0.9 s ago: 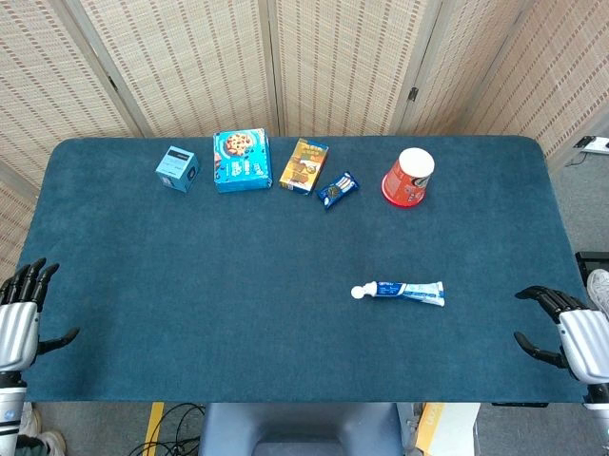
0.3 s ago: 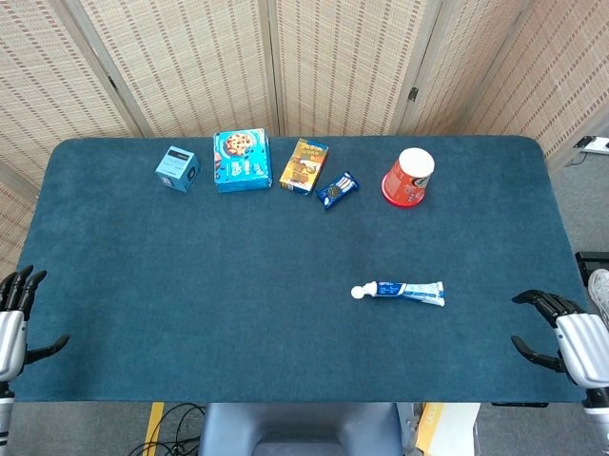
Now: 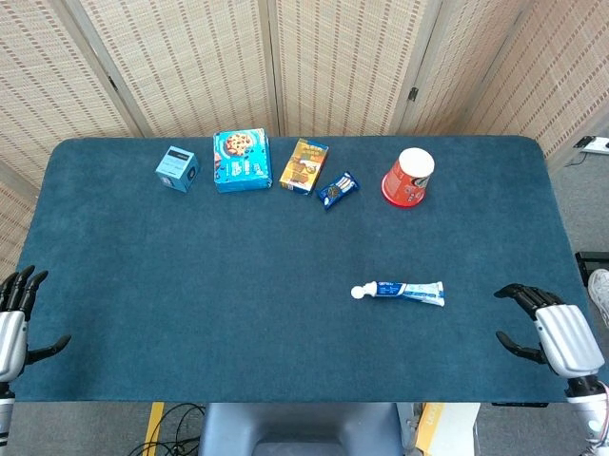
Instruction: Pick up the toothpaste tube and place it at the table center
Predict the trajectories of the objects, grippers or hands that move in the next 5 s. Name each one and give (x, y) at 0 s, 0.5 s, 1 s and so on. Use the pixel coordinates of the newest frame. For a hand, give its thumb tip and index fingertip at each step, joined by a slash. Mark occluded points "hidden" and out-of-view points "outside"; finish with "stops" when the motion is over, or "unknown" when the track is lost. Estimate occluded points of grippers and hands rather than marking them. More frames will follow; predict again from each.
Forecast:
blue and white toothpaste tube: (401, 292) (401, 292) (401, 292) (401, 292) (400, 289) (394, 289) (355, 296) (305, 300) (279, 298) (271, 299) (273, 301)
left robot hand: (70, 336)/(48, 272) (69, 338)/(47, 274) (66, 340)/(43, 275) (64, 342)/(40, 278) (64, 343)/(41, 280) (70, 338)/(49, 275) (98, 313)/(83, 249) (157, 299)/(154, 232) (205, 303)/(212, 235) (222, 306)/(236, 235) (232, 300)/(242, 232)
right robot hand: (497, 333)/(494, 294) (448, 311)/(440, 266) (417, 304)/(404, 263) (399, 302)/(388, 271) (397, 297)/(389, 276) (392, 294)/(386, 279) (355, 300)/(349, 283) (308, 306)/(301, 287) (283, 305)/(276, 287) (274, 306)/(268, 288) (274, 308)/(267, 290)

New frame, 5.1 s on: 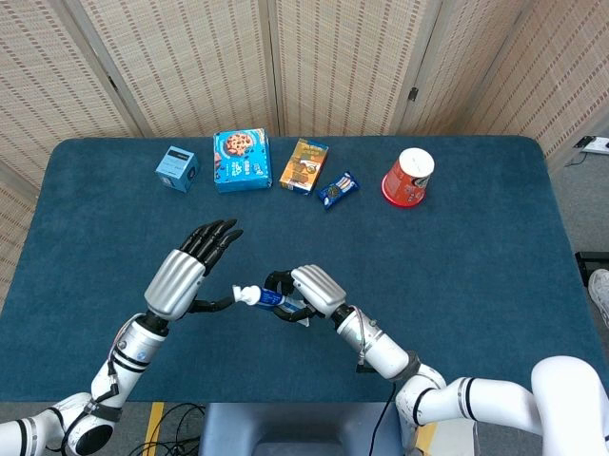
blue and white toothpaste tube: (273, 301) (276, 300) (282, 296) (256, 304) (244, 306) (242, 306) (241, 306) (254, 304) (287, 299) (302, 300) (298, 303)
left robot hand: (234, 298)/(243, 231) (231, 292)/(236, 220) (225, 288)/(221, 213) (232, 294)/(245, 227) (244, 303)/(255, 234) (250, 307)/(261, 240) (253, 309)/(263, 244) (244, 304)/(253, 240) (221, 290)/(225, 228) (201, 279)/(199, 222) (182, 279)/(162, 217)
right robot hand: (274, 309)/(267, 290) (277, 308)/(271, 289) (284, 304)/(277, 286) (256, 312)/(248, 293) (241, 314)/(235, 294) (240, 315)/(232, 294) (239, 317)/(231, 294) (253, 314)/(245, 292) (288, 306)/(279, 288) (323, 298)/(305, 267) (361, 281)/(341, 235)

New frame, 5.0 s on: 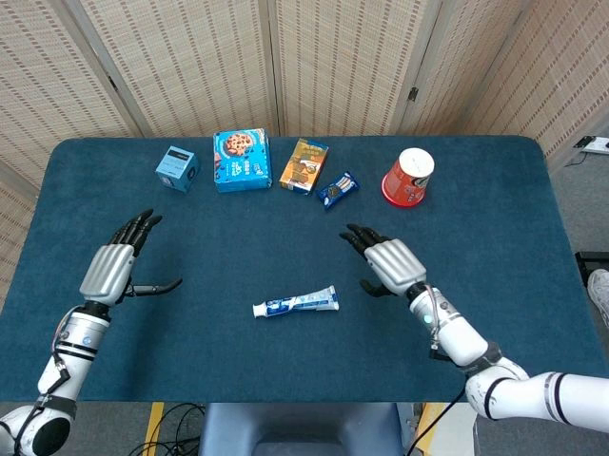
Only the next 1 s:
left robot hand: (182, 279)/(162, 217) (111, 286)/(86, 219) (82, 317)/(65, 252)
right robot hand: (361, 281)/(341, 235) (455, 286)/(452, 238) (505, 315)/(504, 269)

